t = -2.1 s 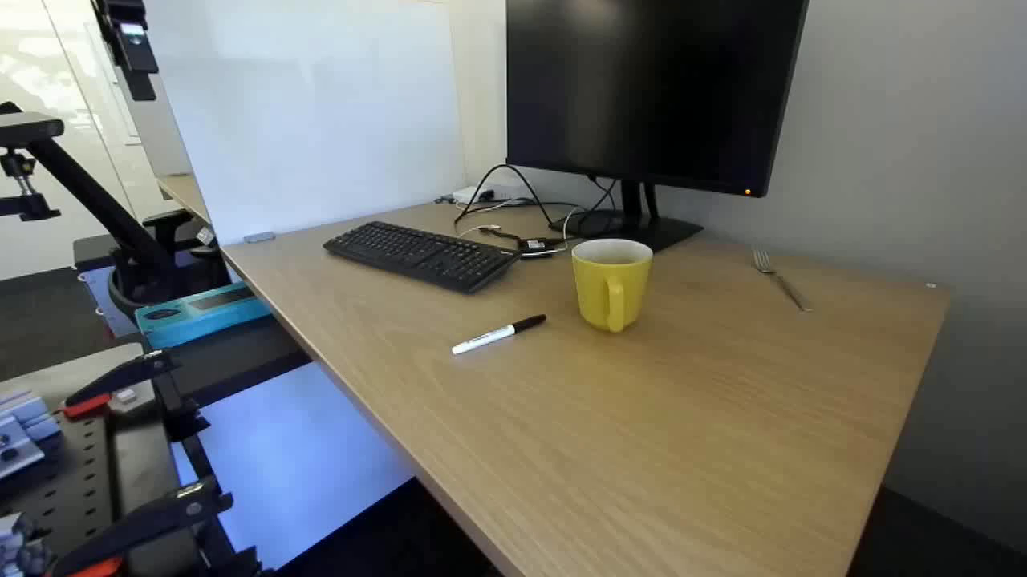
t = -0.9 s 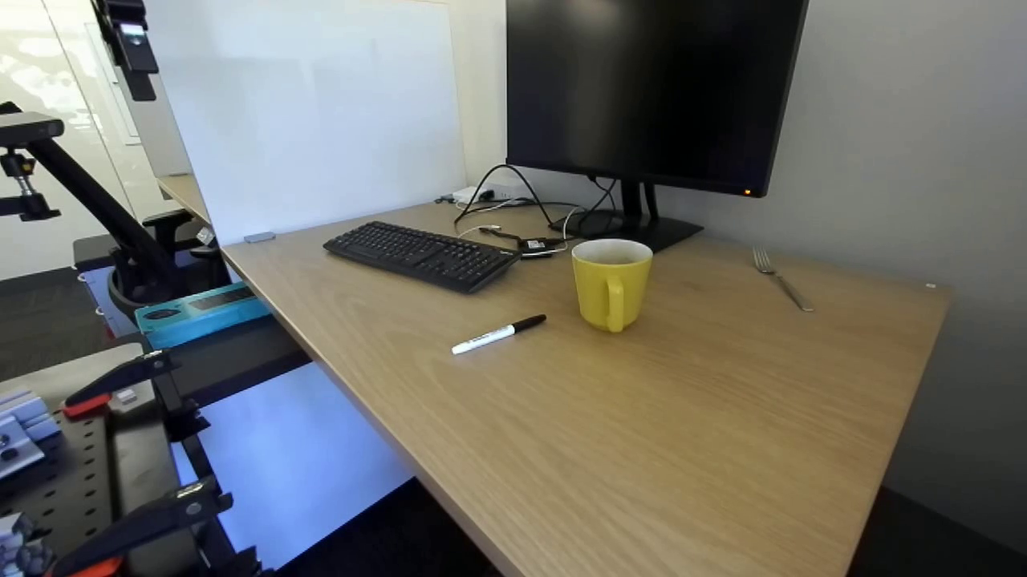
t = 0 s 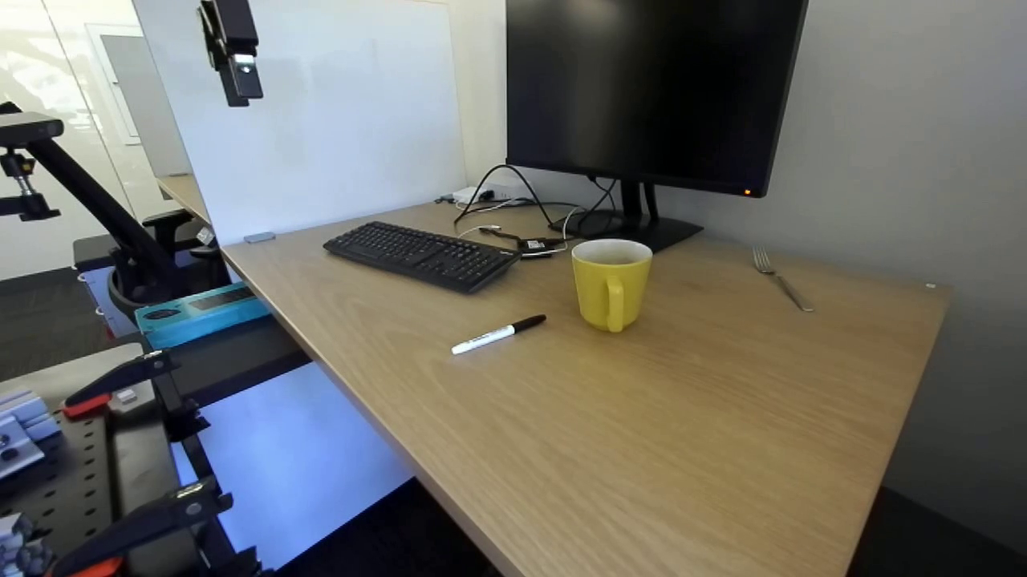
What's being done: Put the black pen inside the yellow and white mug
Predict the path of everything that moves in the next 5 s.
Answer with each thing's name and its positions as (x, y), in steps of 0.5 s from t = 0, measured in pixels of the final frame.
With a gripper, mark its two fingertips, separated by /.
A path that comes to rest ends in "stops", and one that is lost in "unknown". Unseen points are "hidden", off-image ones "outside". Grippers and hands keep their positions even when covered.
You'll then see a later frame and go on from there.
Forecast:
gripper: (254, 95)/(239, 105) (304, 156)/(291, 153) (375, 153)/(359, 148) (409, 196)/(392, 184) (412, 217)/(399, 202) (413, 217)/(399, 202) (439, 258)/(421, 238) (481, 325)/(455, 299) (506, 328)/(475, 304) (515, 340)/(484, 315) (512, 343)/(492, 327)

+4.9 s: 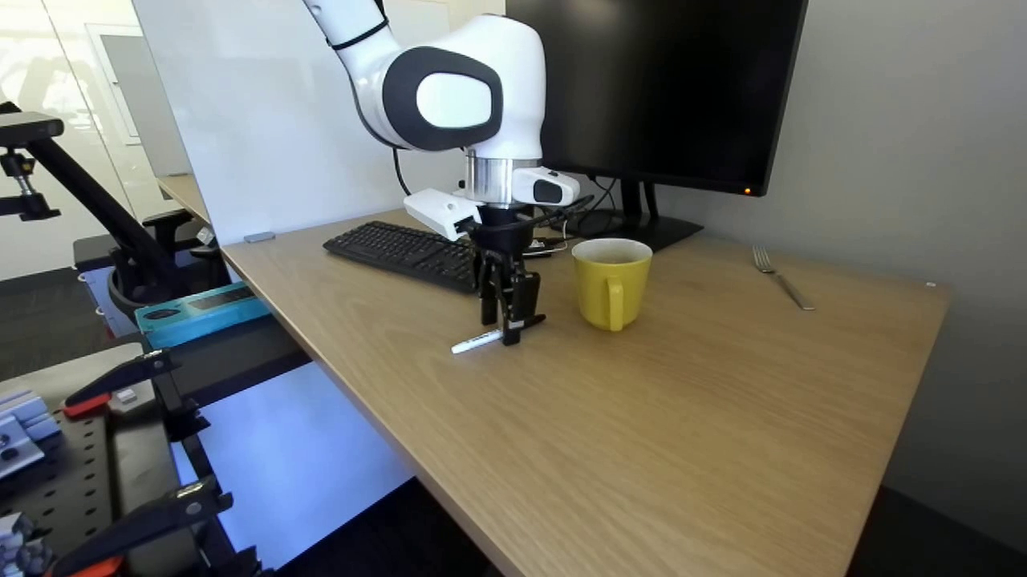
black and white marker pen: (499, 333) (498, 332) (502, 279) (507, 222) (514, 171) (528, 160) (538, 163) (542, 165) (542, 165) (574, 170) (616, 176)
gripper: (512, 344)/(490, 327) (510, 337)/(504, 333) (511, 328)/(506, 324) (518, 242)/(514, 240) (525, 167)/(523, 167) (532, 159)/(533, 160) (547, 165)/(548, 165) (548, 165)/(549, 166) (547, 165)/(548, 166) (581, 167)/(582, 168) (621, 175)/(620, 176)

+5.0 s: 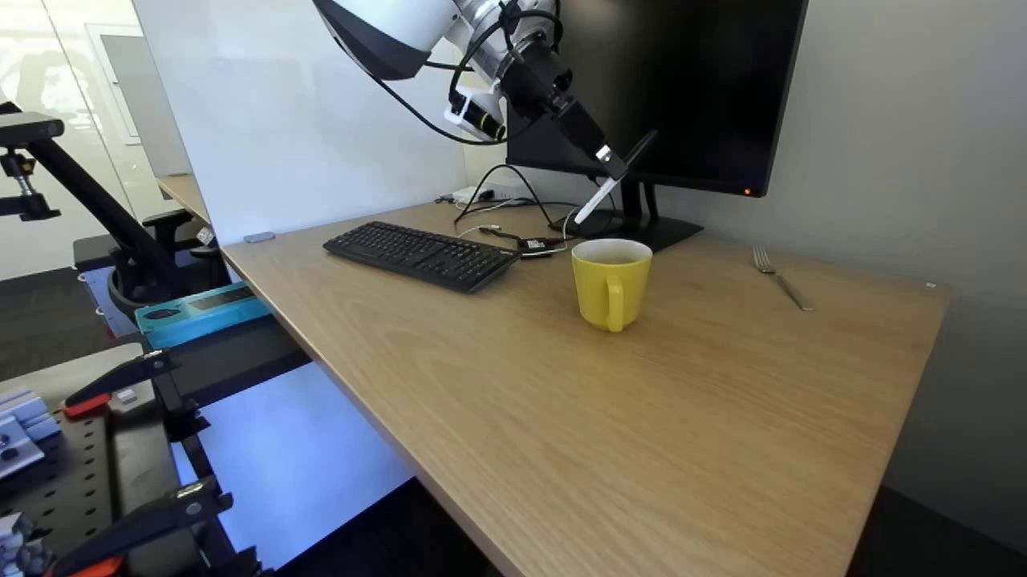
black and white marker pen: (616, 176) (629, 188) (635, 202) (641, 219) (631, 236) (618, 272) stops
gripper: (621, 175)/(620, 176) (631, 190)/(630, 190) (640, 199)/(639, 199) (644, 220)/(643, 220) (639, 223)/(639, 223) (628, 220)/(626, 219) (608, 192)/(602, 196) (555, 180)/(542, 187) (487, 191)/(467, 189) (410, 148)/(386, 147) (375, 131)/(352, 132)

